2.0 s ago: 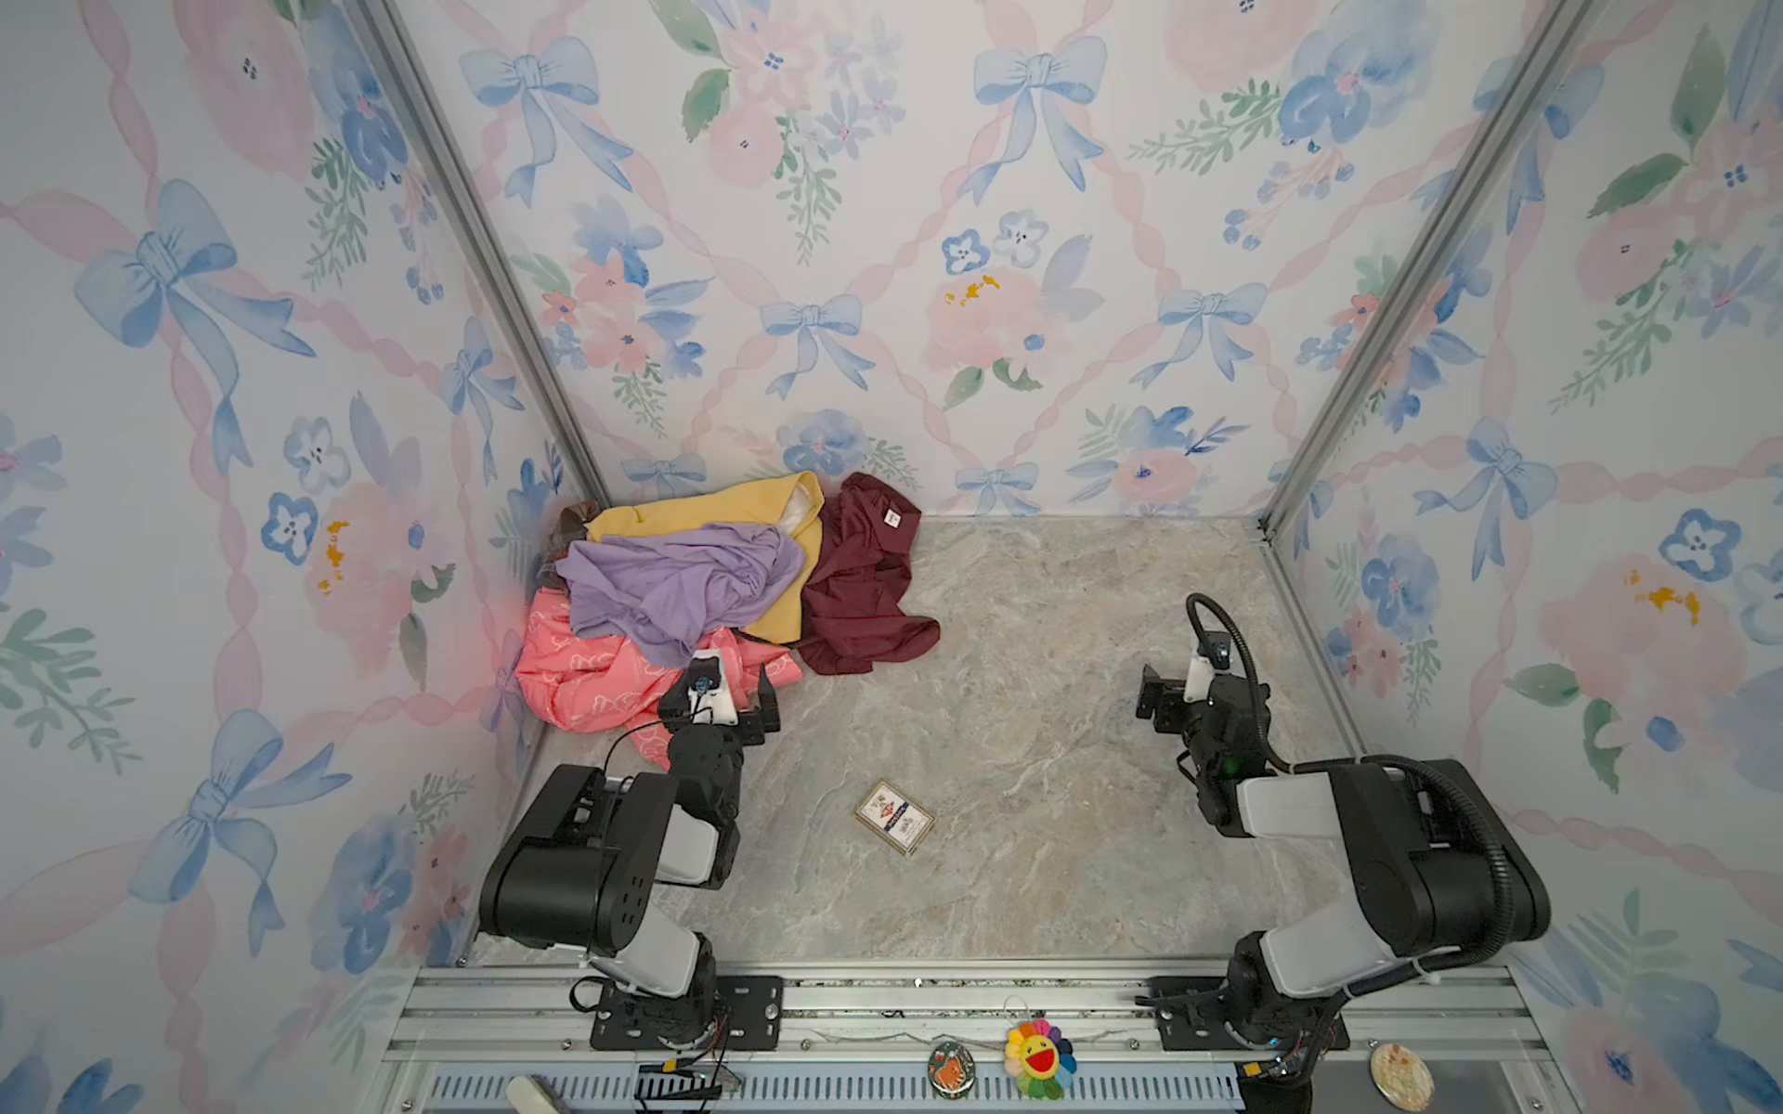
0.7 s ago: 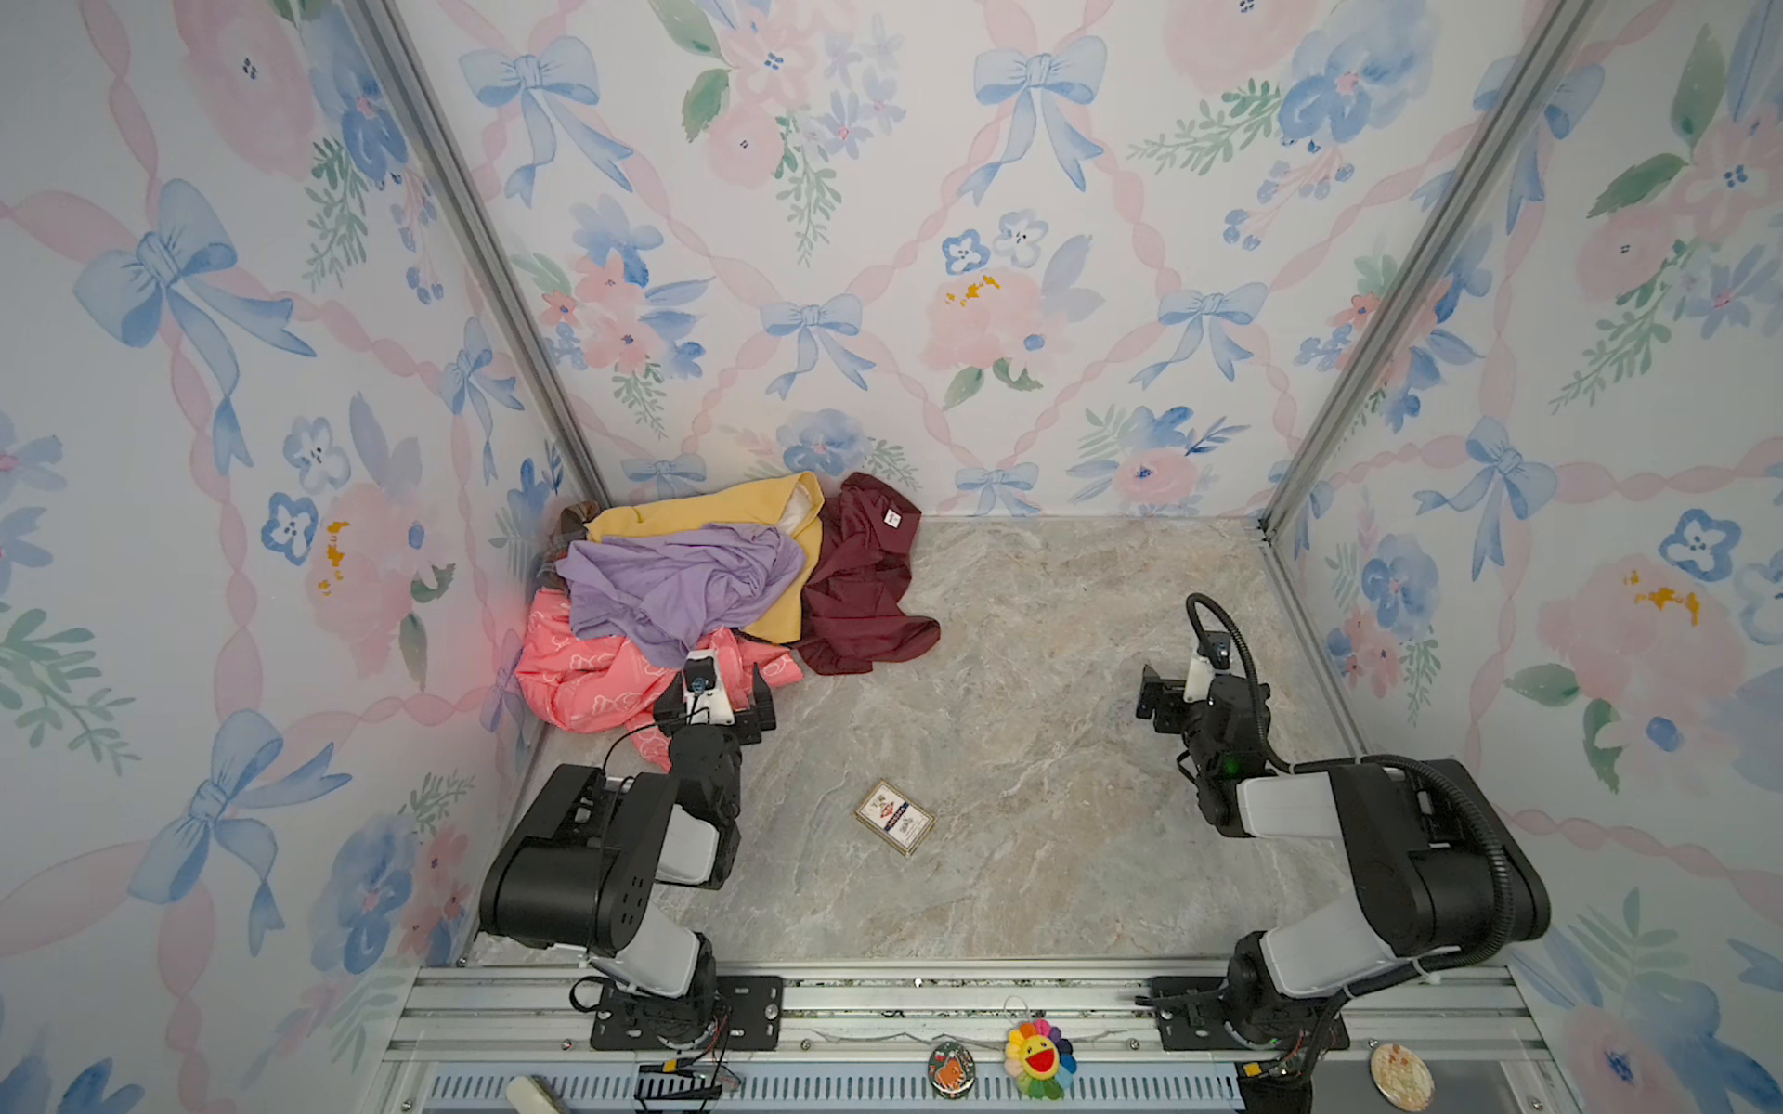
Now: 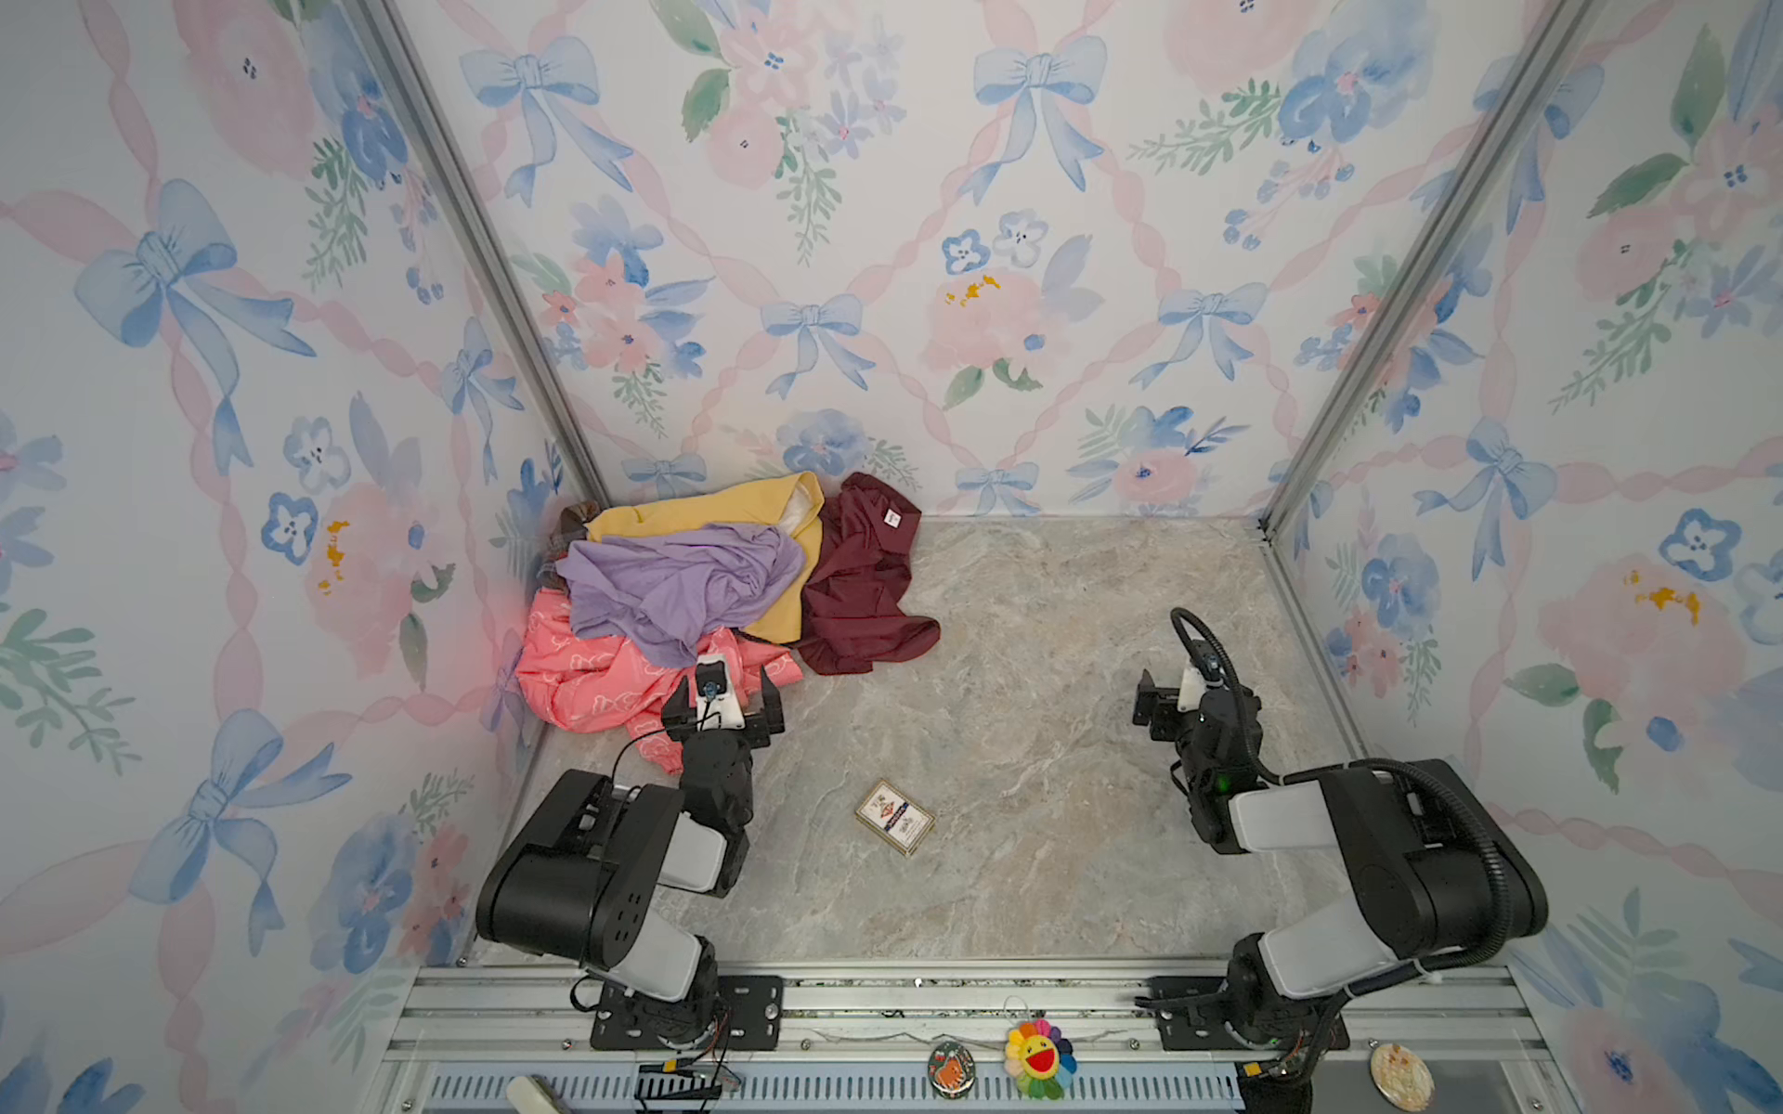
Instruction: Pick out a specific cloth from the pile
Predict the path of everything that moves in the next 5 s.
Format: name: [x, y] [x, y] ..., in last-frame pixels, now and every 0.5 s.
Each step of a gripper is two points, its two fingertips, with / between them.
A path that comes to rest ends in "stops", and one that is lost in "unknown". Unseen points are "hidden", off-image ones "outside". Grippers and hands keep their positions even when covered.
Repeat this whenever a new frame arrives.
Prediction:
pink patterned garment: [630, 668] [630, 668] [630, 668] [630, 668] [630, 668] [630, 668] [630, 668] [630, 668] [629, 659] [637, 646] [680, 628]
left gripper: [688, 671]/[763, 671] [727, 621]/[811, 621] [744, 602]/[833, 607] [704, 641]/[776, 651] [665, 673]/[735, 681] [664, 686]/[733, 695] [671, 702]/[735, 711] [671, 710]/[728, 718] [688, 702]/[704, 705] [684, 639]/[700, 642] [701, 529]/[718, 533]
right gripper: [1145, 671]/[1220, 671] [1156, 629]/[1237, 629] [1117, 602]/[1201, 602] [1001, 656]/[1068, 648] [957, 675]/[1019, 662] [944, 674]/[1008, 663] [939, 671]/[1003, 660] [939, 674]/[1003, 663] [936, 667]/[1000, 657] [936, 645]/[998, 637] [908, 624]/[967, 607]

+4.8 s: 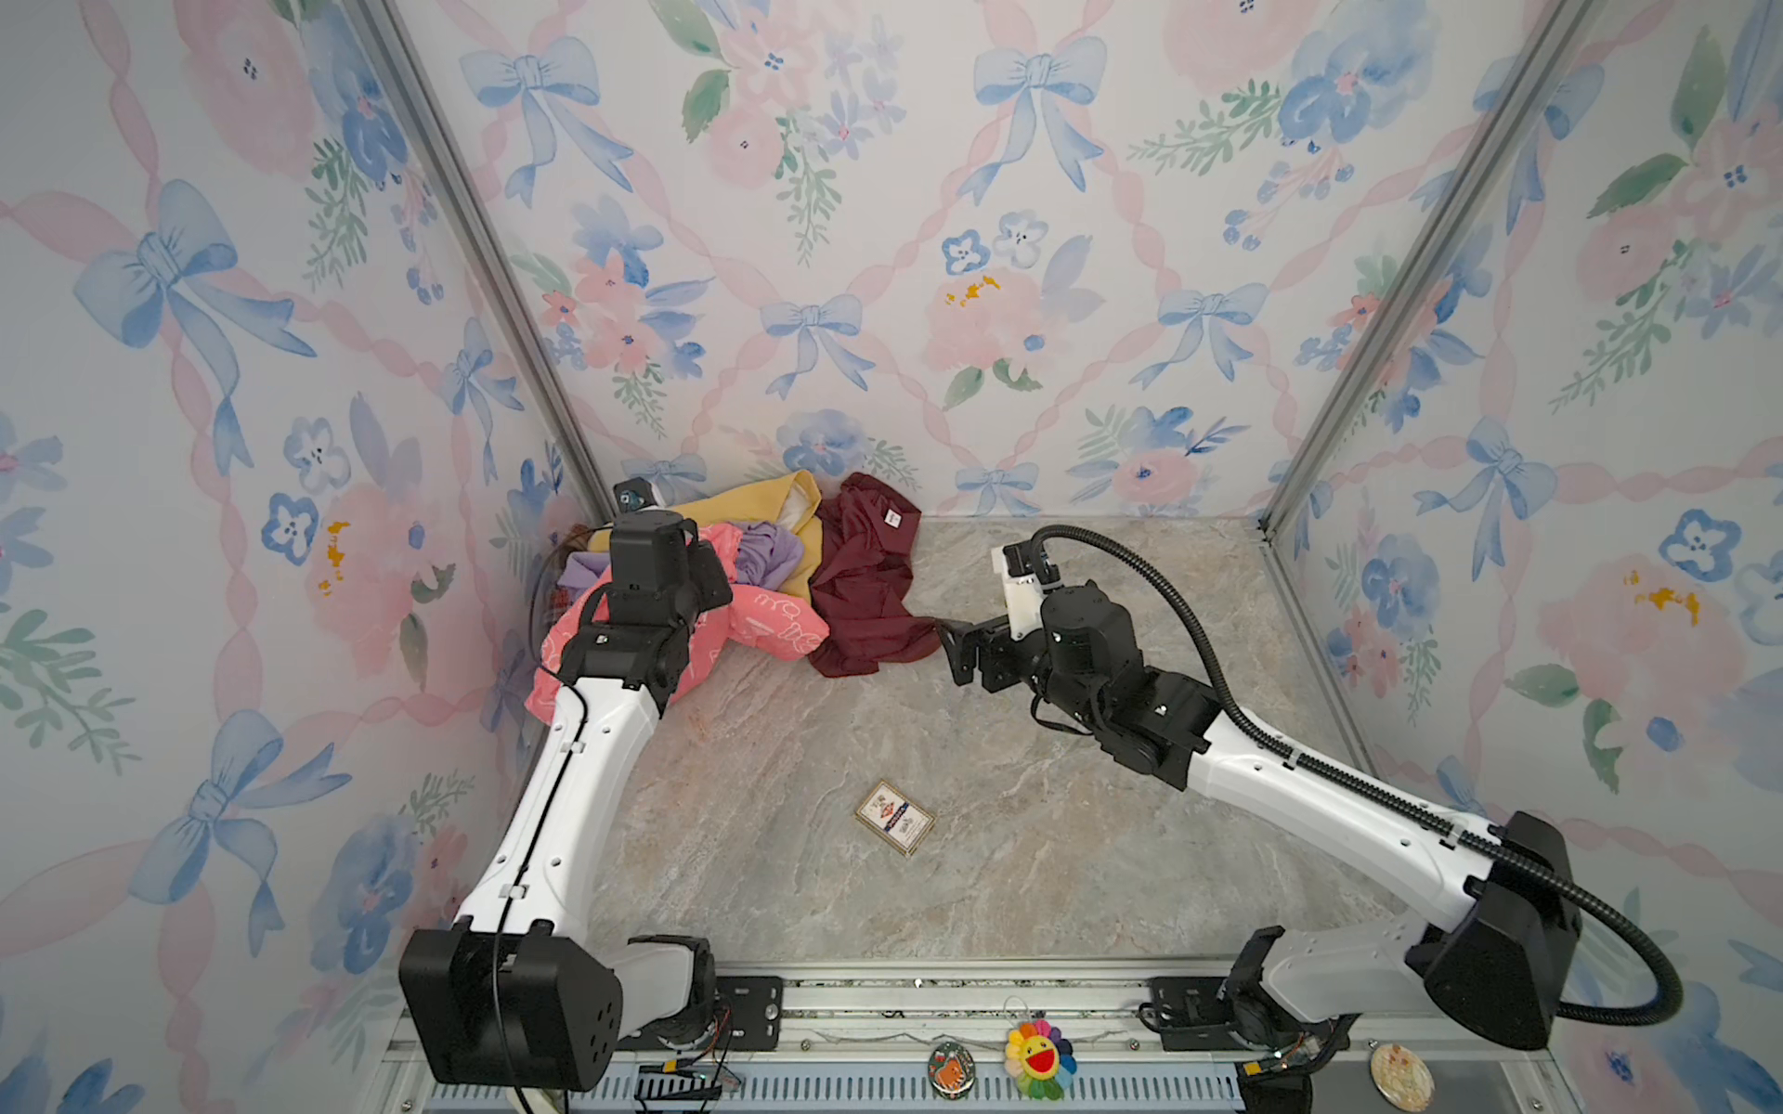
pink patterned garment: [652, 632] [722, 621] [751, 605] [755, 595] [809, 600] [981, 528] [1165, 541] [1184, 563] [1178, 604] [1176, 629] [1174, 631]
lavender cloth: [677, 563] hidden hidden hidden [677, 610] stops
left gripper: [685, 571]/[702, 574] [725, 466]/[741, 472] [775, 446]/[792, 451] [754, 457]/[771, 462] [733, 457]/[750, 463] [844, 484]/[863, 485] [926, 553]/[976, 553] [914, 613]/[975, 613] [866, 616]/[928, 618] [822, 624]/[889, 627] [788, 618]/[855, 622]
right gripper: [936, 627]/[995, 618] [866, 620]/[927, 590] [770, 641]/[822, 621] [774, 608]/[799, 596] [836, 507]/[853, 492] [1035, 424]/[1050, 408] [1219, 418]/[1236, 402] [1251, 451]/[1267, 437] [1234, 493]/[1248, 482] [1209, 532]/[1220, 521] [1183, 549]/[1194, 532]

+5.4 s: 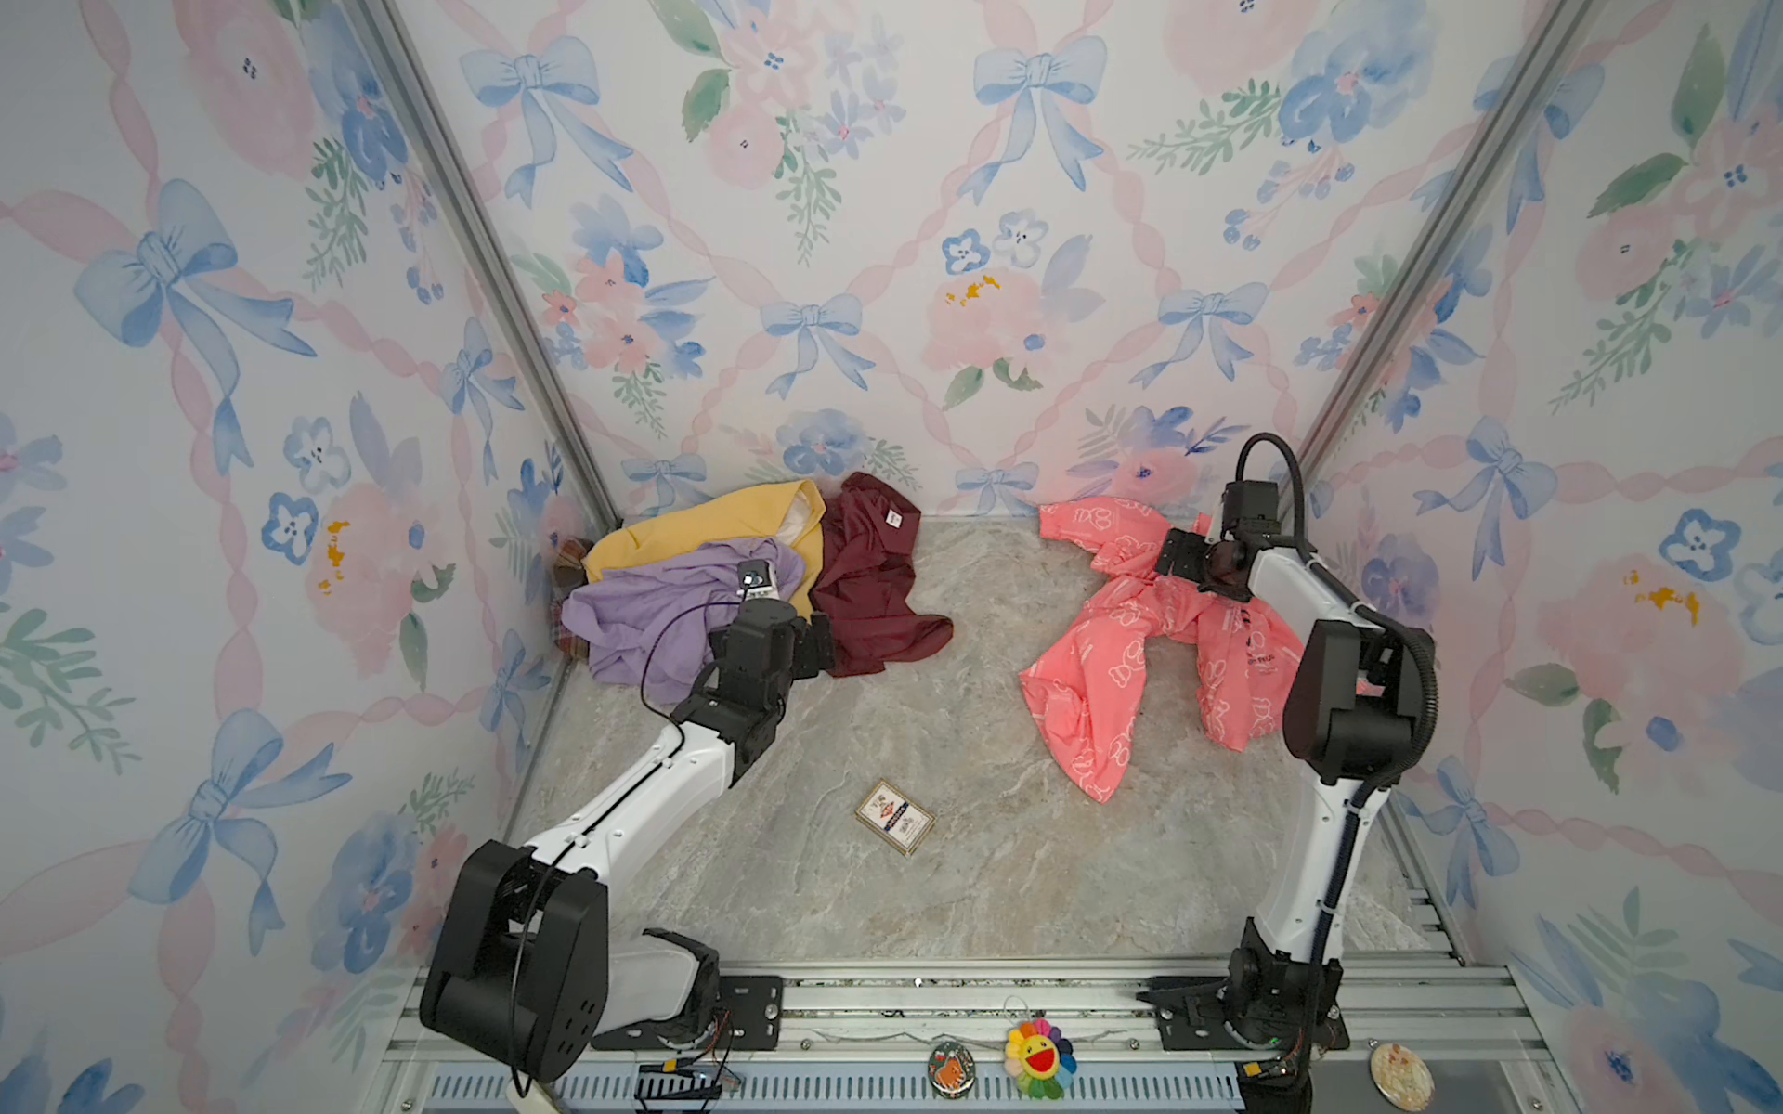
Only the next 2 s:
left gripper: [761, 613]/[827, 618] [719, 645]/[791, 647] [683, 667]/[756, 667] stops
right gripper: [1162, 563]/[1173, 540] [1175, 565]/[1222, 549] [1164, 647]/[1234, 647] [1158, 665]/[1228, 665] [1151, 668]/[1223, 668]

